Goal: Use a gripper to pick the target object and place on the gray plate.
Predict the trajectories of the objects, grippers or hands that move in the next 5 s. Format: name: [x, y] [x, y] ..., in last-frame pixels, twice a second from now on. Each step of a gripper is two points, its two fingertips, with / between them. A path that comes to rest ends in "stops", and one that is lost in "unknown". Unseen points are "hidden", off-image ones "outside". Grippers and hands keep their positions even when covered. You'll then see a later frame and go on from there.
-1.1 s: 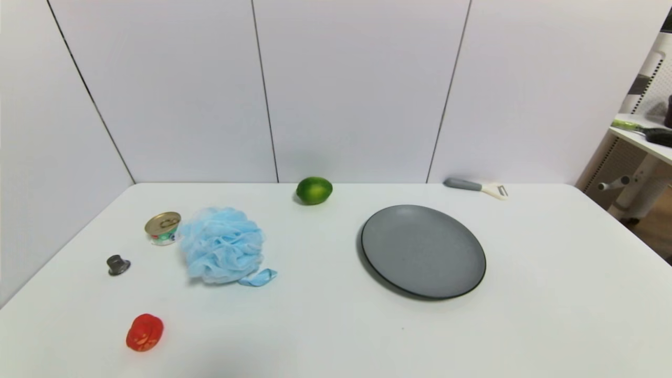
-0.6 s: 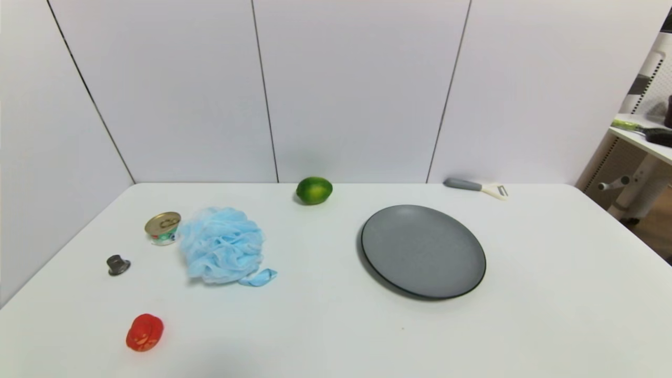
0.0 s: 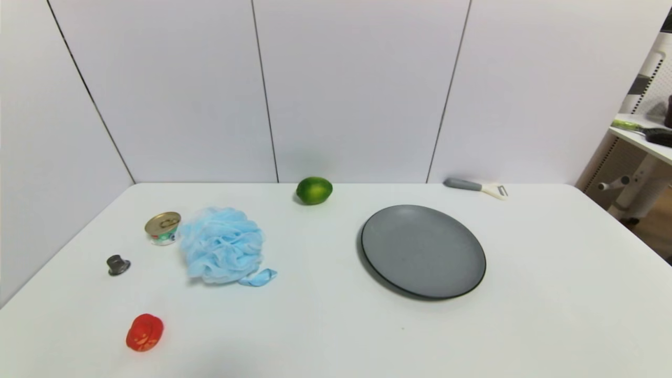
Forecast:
blue bath loofah: [222, 246] [222, 246] [222, 246] [221, 246] [218, 249] [213, 255] [202, 268] [193, 279] [195, 265] [244, 210] [333, 185]
black robot gripper: outside outside outside [190, 189]/[233, 219] [229, 206]/[263, 237] [225, 221]/[255, 253] [217, 236]/[243, 263] [214, 247]/[227, 260] [219, 233]/[229, 244] [266, 180]/[276, 188] [350, 156]/[359, 163]

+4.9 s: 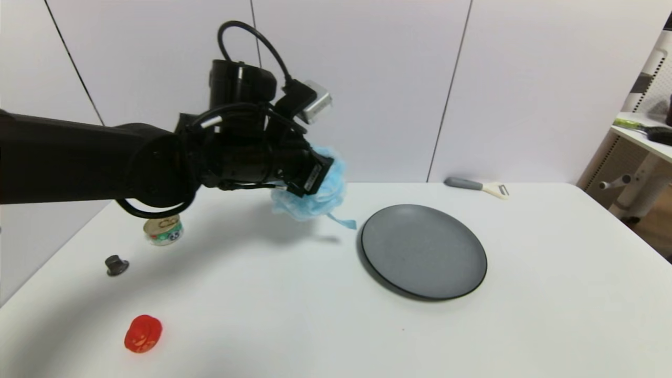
blue bath loofah: [309, 183] [398, 190] [438, 233] [442, 241] [445, 237] stops
black robot gripper: [326, 153]/[335, 161] [416, 162]/[425, 169] [458, 207]/[466, 214] [460, 214]/[478, 232] [448, 184]/[480, 213] [287, 183]/[329, 225] [90, 237]/[154, 280] outside outside outside outside

